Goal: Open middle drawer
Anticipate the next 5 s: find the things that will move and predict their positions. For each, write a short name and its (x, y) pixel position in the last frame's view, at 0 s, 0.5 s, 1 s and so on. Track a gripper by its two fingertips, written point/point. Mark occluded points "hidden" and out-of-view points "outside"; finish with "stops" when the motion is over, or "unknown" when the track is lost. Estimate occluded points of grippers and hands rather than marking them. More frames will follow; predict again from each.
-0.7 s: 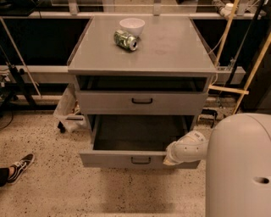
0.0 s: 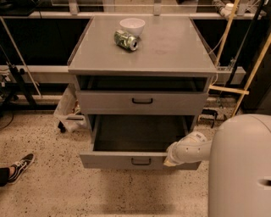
grey drawer with black handle: (140, 137) (140, 138) (140, 139) (140, 140) (141, 141) (141, 142) (140, 143) (140, 144) (140, 145) stops
robot gripper: (165, 164)/(167, 156) (165, 165)/(167, 157) (165, 165)/(167, 158) (165, 167)/(167, 159) (166, 168)/(168, 160) (166, 170)/(168, 161) (166, 171)/(168, 162) (165, 172)/(168, 163) (165, 173)/(168, 164) (166, 174)/(169, 165) (166, 175)/(169, 166)

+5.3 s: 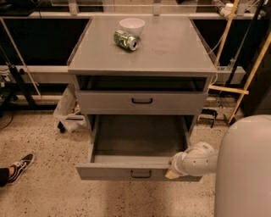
robot gripper: (166, 176)/(169, 167) (166, 177)/(169, 167) (166, 178)/(170, 168) (167, 179)/(170, 168) (167, 179)/(170, 168) (167, 178)/(171, 164) (166, 185)/(177, 152) (167, 187)/(178, 150) (173, 188)/(185, 147) (184, 210)/(203, 163) (187, 215)/(213, 169)

